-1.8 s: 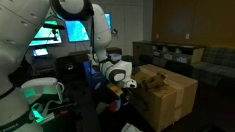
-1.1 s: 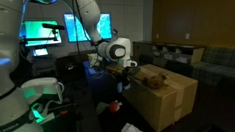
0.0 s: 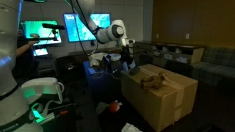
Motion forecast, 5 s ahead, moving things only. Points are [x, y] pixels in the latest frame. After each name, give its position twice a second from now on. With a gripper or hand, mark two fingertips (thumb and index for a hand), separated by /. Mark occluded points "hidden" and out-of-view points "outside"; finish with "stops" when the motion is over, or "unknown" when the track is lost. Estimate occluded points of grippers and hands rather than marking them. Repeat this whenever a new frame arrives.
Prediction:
blue sponge: [129, 66] [135, 66] [143, 69] [150, 72] [152, 73] stops
human hand: [36, 37]/[39, 40] [42, 40]/[45, 42] [46, 41]/[48, 44] [47, 43]/[49, 45] outside outside outside outside outside outside outside
gripper: [130, 69]/[128, 69] [136, 69]/[135, 69] [145, 72]/[144, 72] [153, 76]/[151, 76] [156, 75]/[154, 76] [157, 67]/[150, 69] [151, 63]/[143, 65] [143, 63]/[135, 64] [142, 68]/[133, 68] [141, 72]/[132, 71] [141, 73]/[132, 73]

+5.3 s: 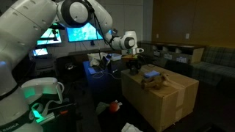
dark grey block: [134, 71] [132, 70] [127, 68] [121, 74] [115, 84] [113, 94] [112, 102] [114, 109] [115, 115] stops
gripper: [138, 73]/[132, 73] [136, 72]/[131, 71] [131, 70]/[126, 70] [125, 76]/[120, 74] [119, 88]/[113, 85] [117, 97]/[112, 94] [115, 105]/[111, 101] [116, 107]/[111, 104] [118, 107]/[112, 101] [118, 103]/[111, 98] [116, 103]/[110, 98]

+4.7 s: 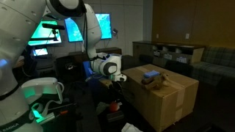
red plush radish with green leaves: [109, 107] [109, 107] [109, 107] [109, 107] [109, 107] [109, 107] [110, 105] [110, 99] [111, 92] [112, 82] [117, 72]
human hand: [21, 59]/[24, 62] [22, 60]/[25, 64] [23, 61]/[26, 65] [22, 63]/[26, 66] [22, 63]/[25, 66] [22, 62]/[25, 65] outside outside outside [22, 33]/[27, 35] [33, 31]/[36, 34]
gripper: [117, 102]/[111, 97] [116, 105]/[111, 100] [119, 106]/[113, 101] [121, 108]/[115, 103] [120, 109]/[115, 104] [117, 107]/[116, 105] [117, 106]/[116, 105] [118, 99]/[117, 99] [118, 90]/[117, 90] [120, 80]/[119, 79] [124, 68]/[123, 68]

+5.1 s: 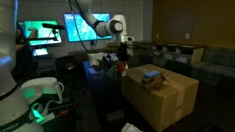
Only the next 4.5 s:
red plush radish with green leaves: [117, 70] [122, 64] [129, 63] [134, 65] [137, 67] stops
human hand: [34, 30]/[38, 34] [42, 32]/[46, 35] [48, 35]/[51, 38] [48, 37]/[51, 41] outside outside outside outside outside outside
gripper: [125, 66]/[124, 66] [131, 59]/[130, 59] [135, 59]/[134, 59] [141, 62]/[140, 62] [145, 63]/[143, 64] [149, 60]/[143, 61] [151, 51]/[143, 53] [145, 44]/[136, 48] [131, 44]/[125, 47] [118, 51]/[113, 52]

